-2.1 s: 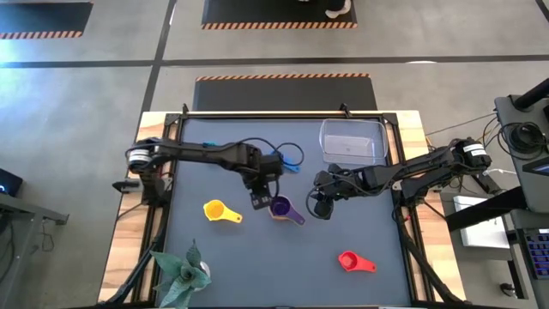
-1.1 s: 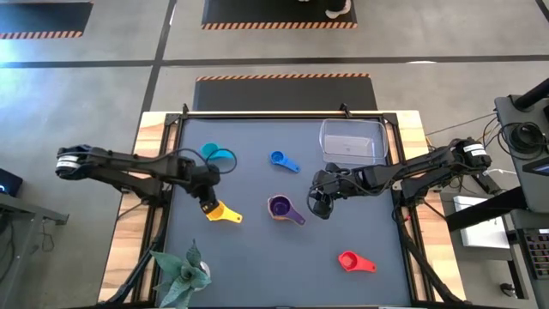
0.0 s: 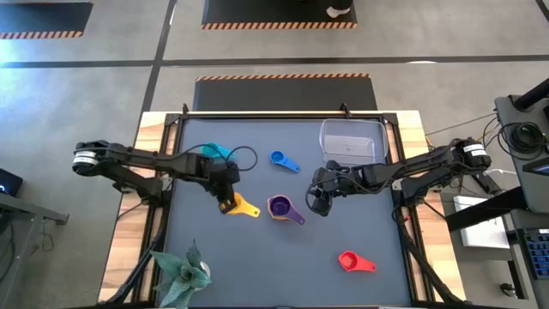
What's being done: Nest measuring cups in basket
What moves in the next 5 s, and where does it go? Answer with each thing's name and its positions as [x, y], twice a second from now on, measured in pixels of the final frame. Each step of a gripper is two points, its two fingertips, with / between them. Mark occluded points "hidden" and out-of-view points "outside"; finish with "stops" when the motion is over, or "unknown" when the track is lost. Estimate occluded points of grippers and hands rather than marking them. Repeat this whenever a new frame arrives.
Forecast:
yellow measuring cup: [239, 205] [270, 203] [282, 209] stops
teal measuring cup: [216, 152] [216, 152] [216, 152] [216, 152] [216, 152] hidden [216, 152] [217, 152] [221, 150] [243, 160] [273, 186]
robot's left gripper: [234, 197]/[234, 197] [264, 193]/[264, 193] [281, 197]/[281, 197] [278, 198]/[279, 200] [269, 186]/[271, 192] [235, 156]/[238, 161] [212, 157]/[216, 161] [211, 154]/[218, 163] [219, 158]/[220, 158] [247, 162]/[247, 162] [277, 201]/[277, 201]

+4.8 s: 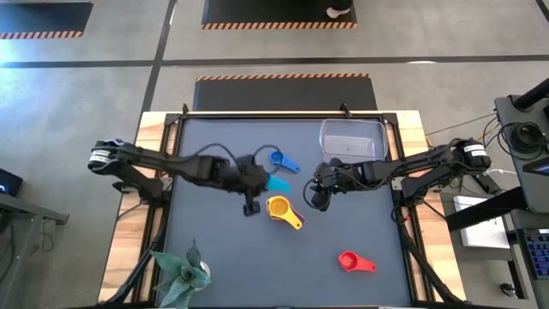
teal measuring cup: [271, 182] [276, 193] [280, 204] [284, 213] stops
red measuring cup: [355, 263] [355, 263] [355, 263] [355, 263] [355, 263] [355, 263] [355, 263] [355, 263] [355, 263] [348, 257] [323, 230]
robot's left gripper: [268, 189]/[268, 189] [286, 214]/[286, 214] [280, 217]/[280, 217] [277, 213]/[277, 219] [271, 194]/[272, 198] [259, 189]/[259, 191] [260, 191]/[261, 192] [269, 190]/[269, 192] stops
robot's right gripper: [310, 187]/[312, 182] [310, 188]/[312, 183] [310, 188]/[312, 183] [310, 190]/[312, 185] [315, 211]/[316, 207] [341, 244]/[341, 238] [349, 254]/[349, 249] [348, 257]/[347, 251] [346, 257]/[346, 253] [343, 250]/[343, 250] [319, 215]/[319, 215]

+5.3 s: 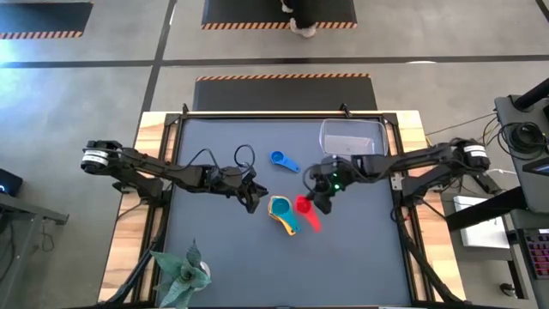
red measuring cup: [306, 210] [289, 213] [287, 211] stops
blue measuring cup: [283, 160] [283, 160] [283, 160] [283, 160] [283, 160] [283, 160] [283, 160] [281, 165] [278, 170] [274, 175] [274, 172]
robot's left gripper: [267, 190]/[268, 192] [267, 190]/[268, 191] [266, 190]/[268, 192] [266, 190]/[267, 192] [266, 189]/[267, 191] [263, 164]/[264, 165] [258, 153]/[261, 155] [267, 154]/[273, 158] [270, 156]/[276, 159] [273, 164]/[273, 164] [265, 142]/[265, 142]
robot's right gripper: [305, 198]/[305, 198] [287, 200]/[287, 200] [285, 197]/[285, 197] [285, 197]/[286, 193] [291, 191]/[293, 187] [296, 189]/[298, 186] [308, 192]/[309, 190] [313, 196]/[315, 194] stops

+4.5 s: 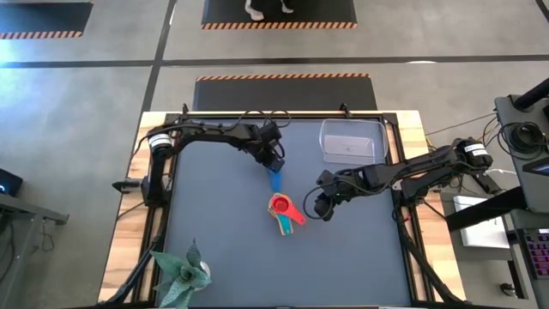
blue measuring cup: [274, 175] [274, 172] [274, 176] [279, 203] [282, 213] stops
robot's left gripper: [273, 164]/[273, 164] [265, 142]/[265, 142] [267, 169]/[267, 169] [270, 192]/[270, 192] [275, 203]/[275, 203] [272, 205]/[275, 206] [270, 214]/[274, 217] [269, 225]/[269, 225] [271, 228]/[271, 228] [277, 229]/[277, 229] [283, 227]/[283, 227]
robot's right gripper: [315, 201]/[316, 199] [314, 198]/[316, 195] [312, 194]/[313, 191] [311, 187]/[313, 184] [310, 186]/[312, 183] [311, 186]/[312, 184] [311, 187]/[313, 184] [307, 201]/[308, 198] [304, 206]/[306, 204] [300, 208]/[301, 205] [295, 212]/[296, 209]

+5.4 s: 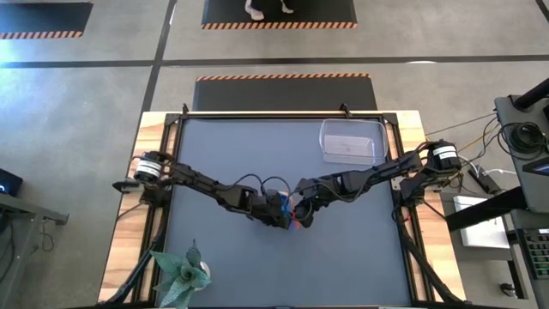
robot's left gripper: [286, 222]/[286, 222] [287, 223]/[287, 223] [278, 228]/[278, 228] [257, 209]/[257, 209] [247, 177]/[247, 177] [233, 170]/[233, 170] [225, 174]/[225, 174] stops
robot's right gripper: [292, 211]/[293, 209] [296, 212]/[297, 209] [296, 212]/[297, 209] [295, 206]/[296, 204] [291, 199]/[294, 194] [287, 203]/[296, 193] [280, 214]/[291, 201] [282, 218]/[293, 205] [284, 220]/[295, 207] stops

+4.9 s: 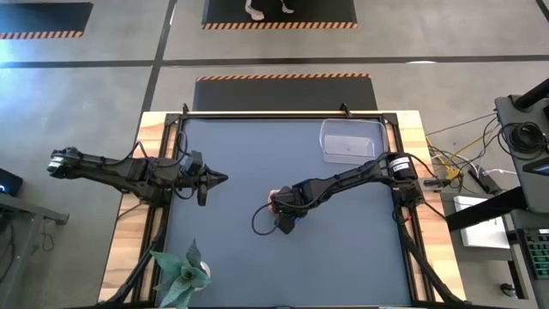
yellow measuring cup: [283, 208] [282, 208] [281, 200] [280, 191] [274, 195] stops
red measuring cup: [285, 207] [283, 207] [281, 199] [280, 191] [274, 194] stops
blue measuring cup: [285, 207] hidden hidden [278, 191] [272, 195] [274, 199] stops
peach measuring cup: [282, 206] [282, 206] [281, 198] [280, 191] [274, 194] stops
robot's right gripper: [286, 222]/[297, 210] [289, 219]/[294, 213] [287, 216]/[290, 212] [285, 206]/[287, 204] [280, 209]/[281, 208] [276, 220]/[277, 220] [285, 223]/[291, 218] [286, 215]/[292, 208] [285, 209]/[290, 201] [287, 206]/[292, 198] [287, 205]/[290, 199]

